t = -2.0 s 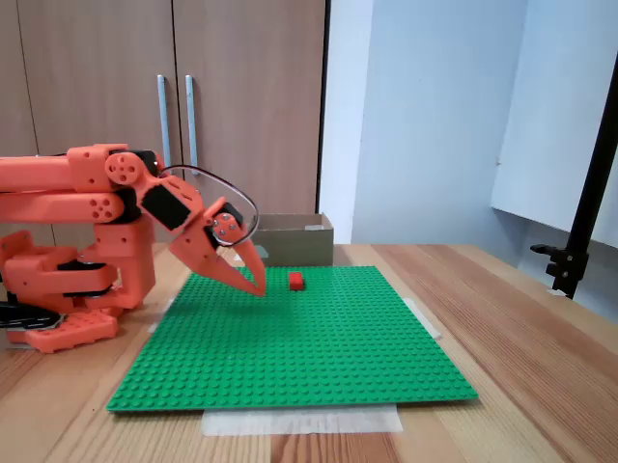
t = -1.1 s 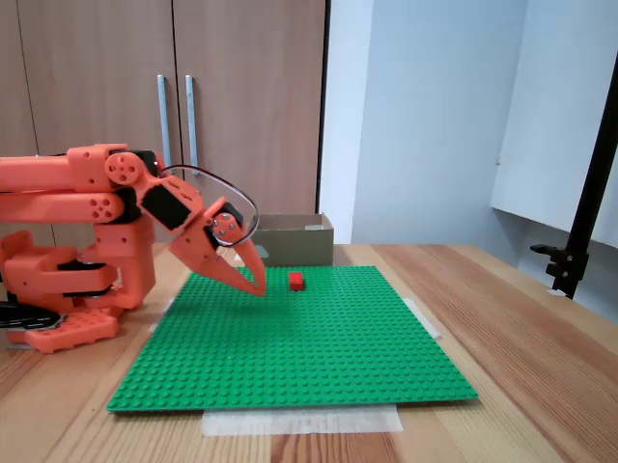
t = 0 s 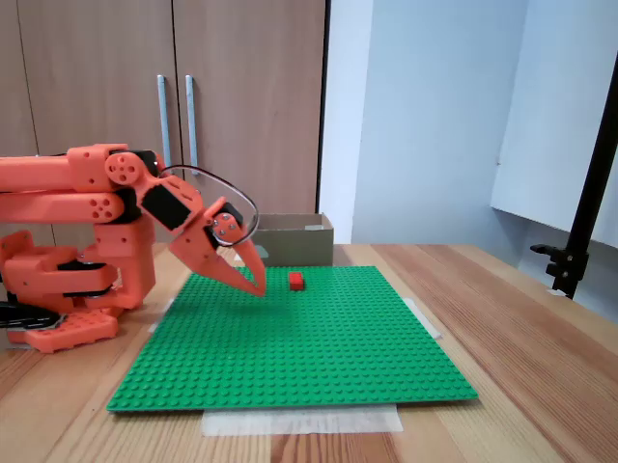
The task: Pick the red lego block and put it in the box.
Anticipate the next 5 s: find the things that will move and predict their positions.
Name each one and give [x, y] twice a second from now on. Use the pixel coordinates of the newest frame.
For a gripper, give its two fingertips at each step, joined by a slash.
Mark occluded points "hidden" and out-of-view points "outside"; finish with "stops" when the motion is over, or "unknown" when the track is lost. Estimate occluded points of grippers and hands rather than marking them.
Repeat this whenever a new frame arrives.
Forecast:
gripper: [249, 319]/[249, 319] [249, 319]/[249, 319] [249, 319]/[249, 319] [249, 317]/[249, 317] [245, 317]/[245, 317] [250, 292]/[250, 292] [260, 261]/[260, 261] [274, 231]/[274, 231] [281, 226]/[281, 226] [281, 241]/[288, 240] [285, 251]/[312, 251]

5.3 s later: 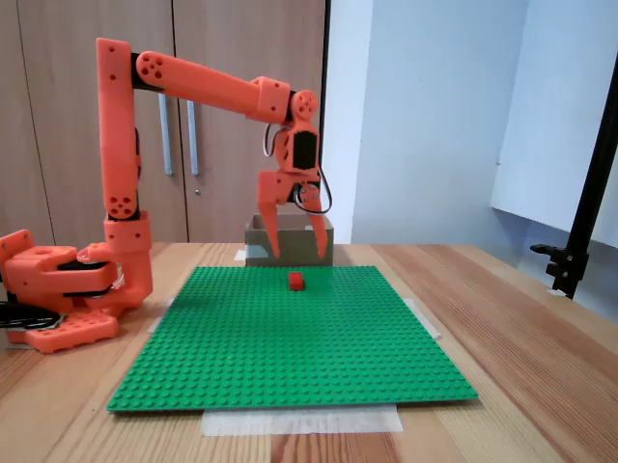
red lego block: [295, 281] [295, 281] [295, 281] [295, 281] [295, 281] [296, 276] [299, 265] [302, 246] [304, 210] [297, 195] [293, 203]
gripper: [282, 262]/[318, 264] [275, 276]/[312, 280] [277, 283]/[314, 286] [283, 287]/[319, 287] [284, 290]/[312, 289] [289, 289]/[303, 288] [289, 289]/[300, 288] [300, 256]/[310, 254] [306, 210]/[315, 206] [294, 198]/[302, 194] [294, 197]/[300, 193]

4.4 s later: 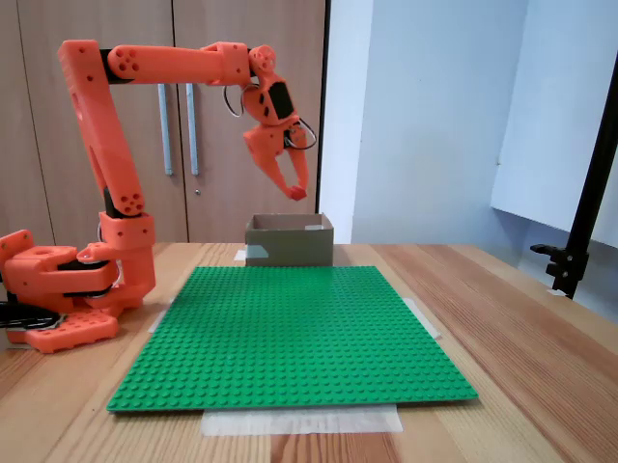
red lego block: [297, 193] [294, 201] [291, 209] [289, 214] hidden hidden hidden hidden hidden hidden hidden
gripper: [294, 200]/[302, 196] [292, 195]/[299, 190] [290, 208]/[296, 205] [284, 221]/[291, 218] [284, 221]/[293, 217] [283, 220]/[293, 215] [297, 194]/[301, 191] [310, 186]/[310, 186] [323, 198]/[323, 198] [308, 225]/[309, 225] [294, 256]/[294, 256]

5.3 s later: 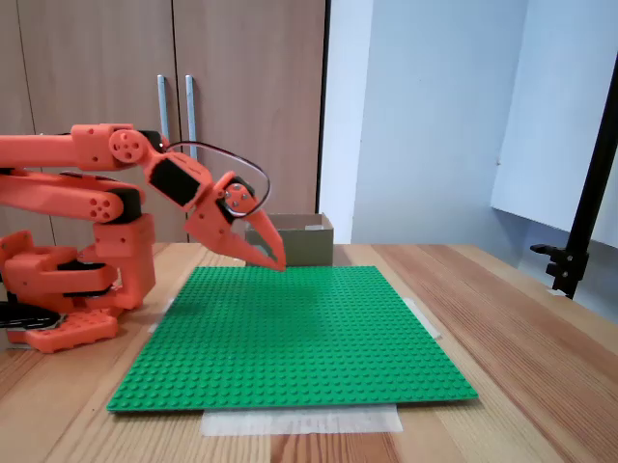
gripper: [285, 272]/[285, 272] [278, 285]/[278, 285] [271, 297]/[271, 296] [265, 308]/[265, 308] [262, 312]/[262, 312] [257, 320]/[258, 320] stops

